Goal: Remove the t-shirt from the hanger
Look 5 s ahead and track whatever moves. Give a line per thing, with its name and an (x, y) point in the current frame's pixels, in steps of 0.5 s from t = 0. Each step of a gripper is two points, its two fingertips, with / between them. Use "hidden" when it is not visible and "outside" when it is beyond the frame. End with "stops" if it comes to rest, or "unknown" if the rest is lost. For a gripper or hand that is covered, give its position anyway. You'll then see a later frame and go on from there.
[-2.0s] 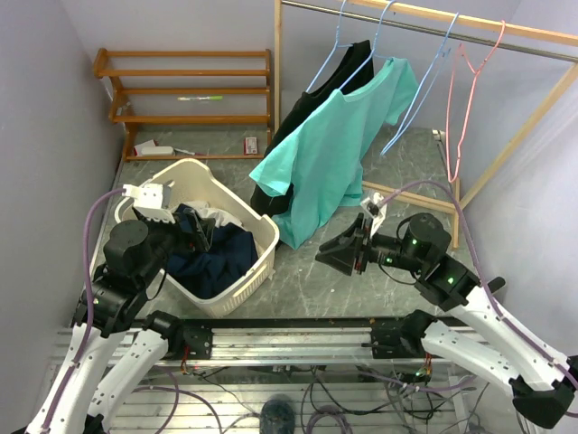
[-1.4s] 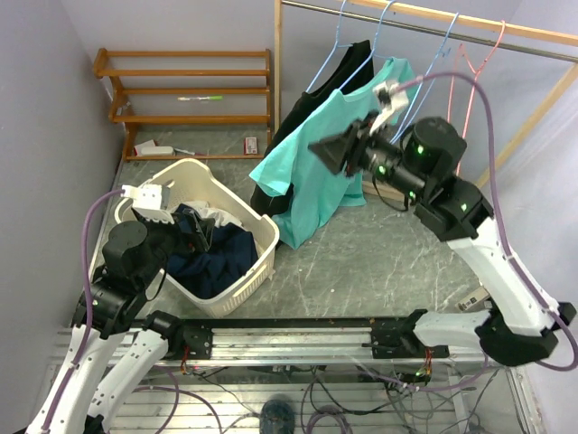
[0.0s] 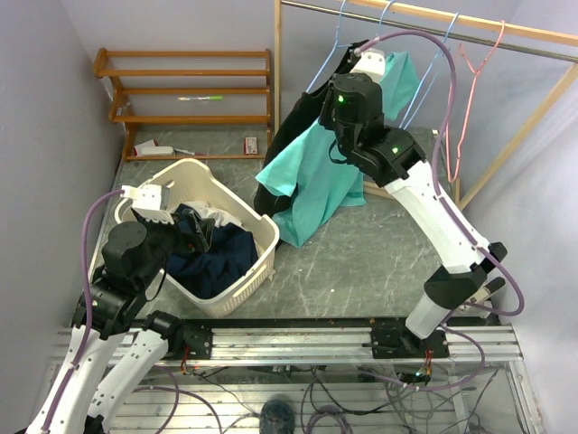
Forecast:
turquoise t-shirt: (329, 152) (343, 158) (348, 156) (359, 161) (368, 211) (366, 253) (353, 263) (344, 261) (326, 260) (325, 256) (321, 257)
black printed t-shirt: (312, 136) (311, 136) (307, 144) (307, 146) (310, 139) (315, 131) stops
light blue hanger: (368, 72) (377, 71) (377, 71) (388, 75) (372, 142) (340, 196) (317, 209) (309, 210) (306, 210) (293, 206) (290, 205)
robot's left gripper: (181, 215)/(212, 218) (191, 216)/(207, 218) (190, 216)/(209, 218) (189, 216)/(210, 219) (210, 208)/(233, 220) (264, 169)/(267, 196) (299, 186)/(296, 214) (321, 200)/(320, 210) (316, 208)/(316, 208) (304, 201)/(304, 201) (291, 200)/(291, 200)
robot's right gripper: (327, 101)/(335, 103) (361, 112)/(363, 113) (376, 89)/(377, 90) (393, 96)/(395, 97) (404, 176)/(405, 176) (383, 231)/(383, 230) (370, 238)/(371, 237) (363, 238)/(364, 237) (365, 241)/(372, 228) (402, 238)/(403, 237) (438, 234)/(440, 234)

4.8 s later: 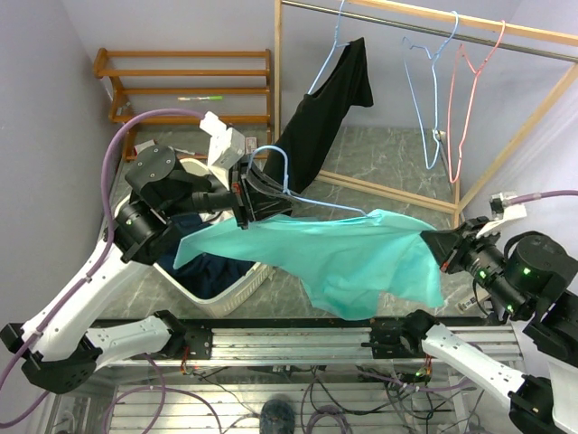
turquoise t-shirt: (327, 255) (314, 259) (296, 272) (284, 282) stops
light blue hanger: (291, 206) (288, 204) (315, 224) (340, 244) (360, 235) (395, 216) (400, 159) (398, 107) (410, 76) (408, 75) (398, 79)
robot's left gripper: (300, 201)/(300, 201) (287, 196)/(287, 196) (327, 205)/(327, 205) (344, 238)/(344, 238) (344, 222)/(344, 238) (307, 193)/(315, 224) (258, 205)/(275, 222) (244, 203)/(262, 218) (239, 204)/(256, 218) stops
robot's right gripper: (424, 230)/(425, 230) (424, 236)/(426, 236) (404, 248)/(411, 237) (361, 248)/(369, 237) (377, 250)/(377, 249) (433, 242)/(434, 242) (414, 173)/(415, 173) (407, 116)/(409, 116) (409, 95)/(410, 95) (387, 99)/(401, 101) (364, 169)/(395, 163)

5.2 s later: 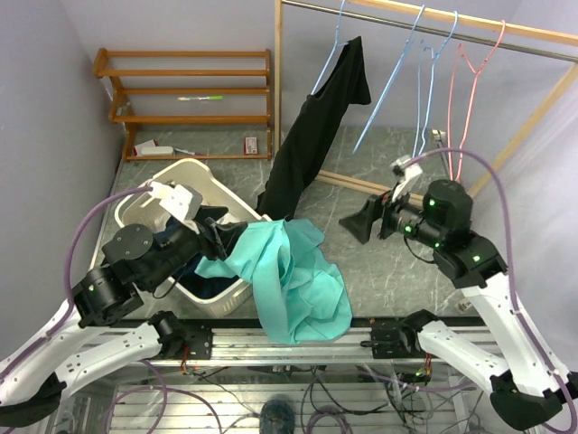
turquoise t-shirt: (283, 278) (283, 278) (283, 278) (283, 278) (275, 266) (260, 244) (245, 219) (241, 219) (248, 239) stops
robot's left gripper: (229, 209)/(247, 222) (210, 219)/(230, 229) (208, 222)/(228, 232) (208, 223)/(227, 233) (206, 223)/(226, 233) (206, 223)/(226, 233) (188, 222)/(207, 230) (180, 223)/(199, 229) stops
robot's right gripper: (341, 219)/(363, 207) (319, 293)/(331, 280) (305, 306)/(329, 291) (297, 299)/(319, 287) (303, 293)/(304, 293) (275, 229)/(276, 229) (195, 160)/(197, 159) (201, 167)/(209, 161) (252, 223)/(273, 204) (300, 284)/(323, 265) (291, 268)/(302, 259)

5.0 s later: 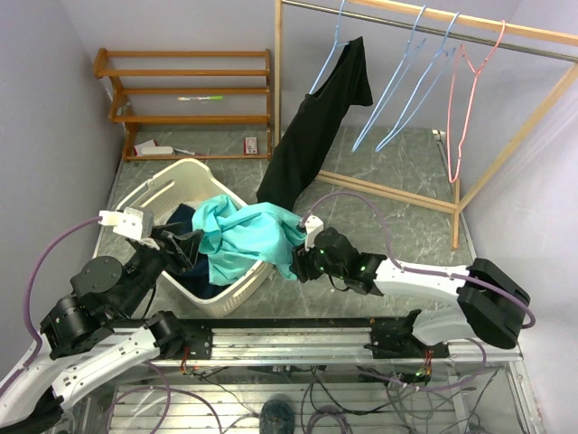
turquoise t-shirt: (248, 239) (253, 236) (232, 226) (215, 236) stops
black printed t-shirt: (314, 132) (314, 132) (314, 132) (314, 132) (314, 132) (314, 132) (314, 132) (303, 145) (318, 146) (332, 161) (347, 198)
light blue hanger: (331, 65) (331, 65) (331, 65) (331, 65) (331, 65) (331, 65) (331, 65) (331, 59) (346, 68) (358, 91) (361, 139)
robot's left gripper: (183, 223)/(203, 229) (181, 223)/(201, 229) (171, 224)/(190, 229) (151, 226)/(170, 229) (154, 226)/(174, 228) (154, 226)/(174, 228) (153, 225)/(173, 228) (153, 226)/(173, 228) (153, 226)/(173, 228) (155, 225)/(182, 230) (227, 203)/(252, 222)
robot's right gripper: (291, 267)/(301, 260) (280, 226)/(281, 225) (195, 174)/(196, 173) (194, 227)/(202, 217) (213, 190)/(226, 179) (316, 61)/(337, 63) (309, 69)/(329, 70) (323, 79)/(325, 79) (351, 70)/(352, 70) (359, 92)/(360, 92) (374, 167)/(375, 167)

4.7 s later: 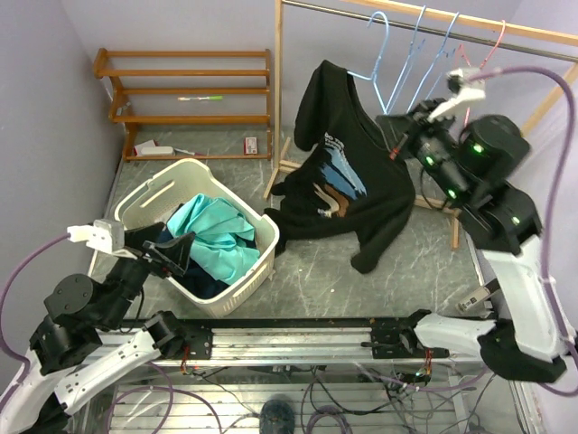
black printed t-shirt: (341, 172) (350, 217) (359, 263) (358, 270) (355, 269) (349, 269) (334, 264) (321, 258) (322, 259) (309, 251) (310, 253)
light blue hanger: (368, 102) (356, 165) (344, 228) (335, 241) (329, 239) (327, 238) (314, 234) (299, 230) (297, 229) (287, 226) (288, 227)
robot's left gripper: (164, 222)/(193, 230) (271, 191)/(290, 215) (304, 195)/(315, 225) (324, 206)/(327, 236) (329, 215)/(330, 225) (333, 226)/(333, 226) (318, 224)/(318, 224) (300, 219)/(300, 219) (298, 219)/(298, 219) (287, 214)/(287, 214) (288, 217)/(288, 217)
robot's right gripper: (378, 116)/(379, 115) (361, 209)/(362, 209) (366, 247)/(366, 245) (357, 247)/(358, 245) (351, 245)/(351, 244) (350, 244)/(351, 243) (363, 245)/(371, 233) (389, 239)/(397, 232) (406, 234)/(407, 233) (396, 256)/(406, 244) (394, 247)/(410, 231)

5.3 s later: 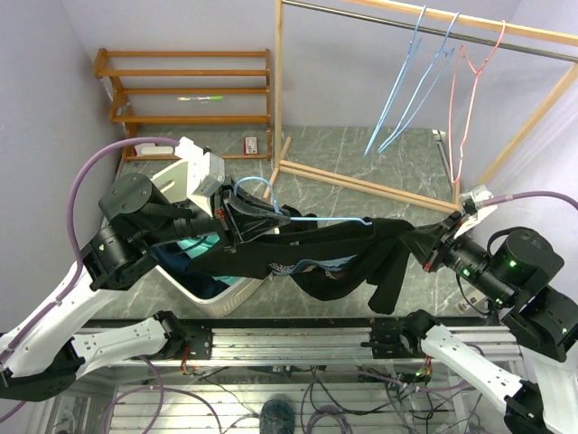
black printed t-shirt: (312, 256) (332, 251) (302, 275) (294, 281) (294, 280) (303, 268) stops
light blue hanger: (289, 229) (302, 231) (325, 233) (332, 243) (335, 245) (383, 237) (389, 237) (383, 192) (385, 123) (373, 76) (360, 72)
robot's left gripper: (288, 219)/(288, 219) (289, 220)/(289, 220) (306, 219)/(306, 219) (329, 234)/(329, 234) (329, 235)/(329, 236) (312, 218)/(315, 239) (285, 207)/(293, 228) (266, 221)/(277, 238) (233, 230)/(247, 243) (234, 231)/(248, 244) (236, 234)/(249, 247)
robot's right gripper: (398, 229)/(399, 228) (453, 221)/(454, 221) (383, 254)/(390, 245) (365, 244)/(370, 231) (357, 247)/(358, 246) (415, 240)/(416, 239) (404, 245)/(405, 244) (403, 227)/(404, 226) (385, 136)/(386, 136) (372, 88)/(374, 88) (366, 77)/(368, 77)

